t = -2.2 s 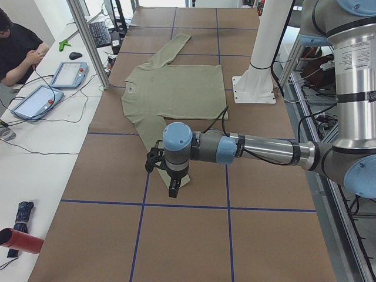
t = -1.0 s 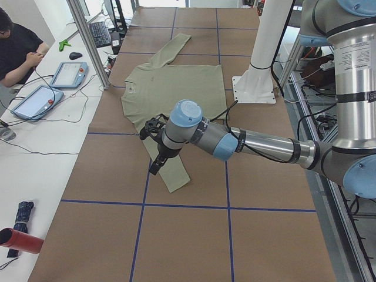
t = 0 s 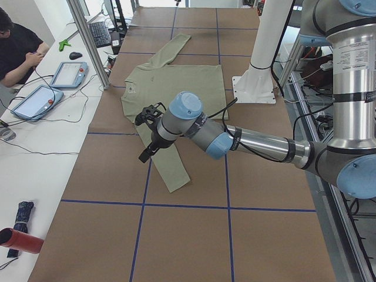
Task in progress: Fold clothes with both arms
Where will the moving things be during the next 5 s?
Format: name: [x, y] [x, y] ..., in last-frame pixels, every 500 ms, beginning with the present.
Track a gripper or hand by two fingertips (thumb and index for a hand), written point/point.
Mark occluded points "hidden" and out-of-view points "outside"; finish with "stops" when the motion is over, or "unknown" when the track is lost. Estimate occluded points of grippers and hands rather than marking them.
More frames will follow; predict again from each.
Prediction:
robot's right gripper: [177, 8]/[176, 3] [182, 19]/[182, 15] [182, 27]/[183, 23] [177, 32]/[177, 29] [179, 35]/[180, 32] [181, 36]/[181, 33] [181, 36]/[181, 33] [181, 37]/[181, 34] [180, 36]/[181, 35] [179, 34]/[179, 33] [175, 25]/[175, 25]

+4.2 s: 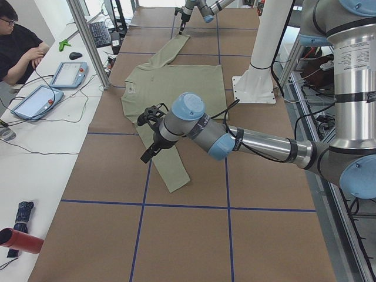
robot's left gripper: [145, 160]/[160, 146] [144, 162]/[159, 148] [144, 163]/[159, 149] [144, 164]/[159, 150] [145, 165]/[159, 151] [145, 170]/[159, 155] [145, 173]/[160, 157] [145, 173]/[160, 157] [140, 166]/[153, 150] [144, 165]/[156, 149] [162, 173]/[172, 159]
robot's right gripper: [180, 36]/[180, 35] [178, 31]/[178, 31] [172, 22]/[172, 22] [161, 20]/[161, 19] [145, 35]/[146, 34] [142, 60]/[143, 59] [142, 73]/[143, 73] [139, 79]/[142, 75] [131, 73]/[139, 64] [133, 48]/[137, 40] [150, 21]/[150, 15]

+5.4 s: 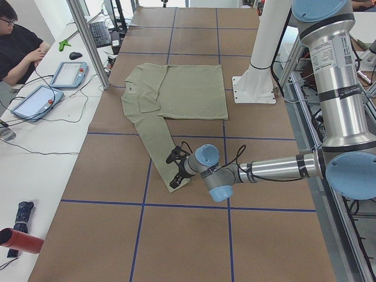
olive long-sleeve shirt: [169, 105] [169, 105] [169, 105] [169, 105] [169, 104] [169, 104] [169, 101] [170, 97] [172, 95] [173, 93] [174, 92]
robot's left gripper: [172, 184]/[181, 170] [178, 185]/[187, 173] [181, 185]/[190, 174] [182, 185]/[190, 176] [185, 183]/[188, 179] [185, 176]/[185, 176] [163, 151]/[164, 151] [135, 108]/[135, 107] [134, 65]/[134, 65] [152, 60]/[152, 60] [161, 58]/[161, 58]
robot's right gripper: [165, 9]/[163, 4] [169, 7]/[167, 2] [169, 7]/[167, 2] [169, 7]/[167, 2] [169, 7]/[167, 2] [169, 7]/[167, 2] [170, 5]/outside [173, 3]/outside stops

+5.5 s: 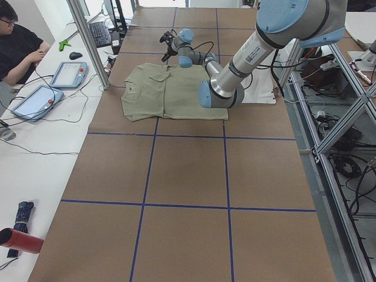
human hand on the right: [36, 61]/[35, 66] [36, 61]/[35, 66] [36, 59]/[36, 65] [37, 56]/[37, 61] [38, 53]/[38, 57] [39, 52]/[38, 56] [39, 52]/[37, 57] outside outside outside outside
robot's left gripper: [163, 61]/[168, 56] [158, 64]/[167, 57] [147, 79]/[158, 72] [145, 88]/[158, 80] [150, 97]/[163, 89] stops
robot's right gripper: [174, 2]/outside [170, 6]/[169, 1] [161, 26]/[161, 19] [156, 52]/[156, 44] [158, 70]/[158, 62] [161, 79]/[161, 73] [162, 82]/[162, 78] stops

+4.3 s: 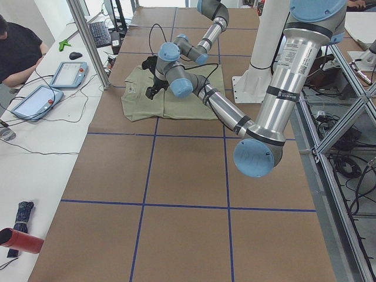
human hand on the left: [43, 56]/[46, 56] outside outside outside outside outside [28, 45]/[32, 45] stops
robot's left gripper: [151, 98]/[164, 90] [151, 98]/[165, 90] [152, 98]/[165, 90] [152, 99]/[165, 90] [152, 98]/[165, 90] [152, 99]/[165, 90] [154, 97]/[165, 87] [176, 99]/[181, 86] [203, 107]/[203, 93] [220, 116]/[218, 103] [221, 119]/[219, 107]
robot's right gripper: [162, 83]/[162, 79] [162, 83]/[162, 80] [161, 81]/[161, 81] [157, 75]/[157, 75] [155, 65]/[155, 65] [154, 64]/[154, 64] [157, 64]/[157, 57] [180, 48]/[181, 42] [201, 49]/[204, 44] [209, 55]/[212, 52] [209, 57]/[212, 54]

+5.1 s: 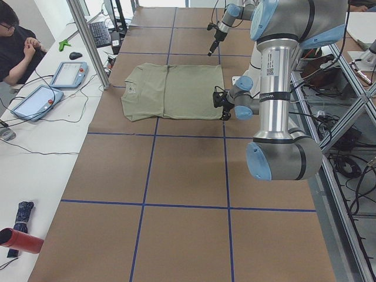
human hand on the left: [29, 44]/[32, 45] [25, 41]/[29, 42] [22, 38]/[26, 38] [22, 38]/[26, 39] [22, 39]/[26, 39] [22, 39]/[26, 40] [23, 40]/[27, 42] [24, 40]/[29, 43] stops
human hand on the right: [28, 42]/[25, 45] [25, 38]/[21, 41] [23, 35]/[18, 38] [23, 36]/[18, 38] [23, 36]/[19, 39] [23, 37]/[20, 39] [24, 37]/[21, 39] stops
robot's left gripper: [221, 119]/[219, 107] [221, 119]/[220, 109] [222, 119]/[220, 108] [224, 119]/[223, 108] [224, 117]/[224, 112] [224, 115]/[224, 115] [225, 105]/[225, 105] [221, 99]/[221, 98] stops
robot's right gripper: [209, 57]/[212, 54] [209, 57]/[212, 54] [209, 57]/[212, 54] [209, 57]/[212, 54] [209, 56]/[212, 53] [209, 57]/[212, 53] [209, 56]/[212, 52] [209, 56]/[213, 54] [211, 62]/[215, 59] [214, 65]/[217, 62] [217, 67]/[220, 64]

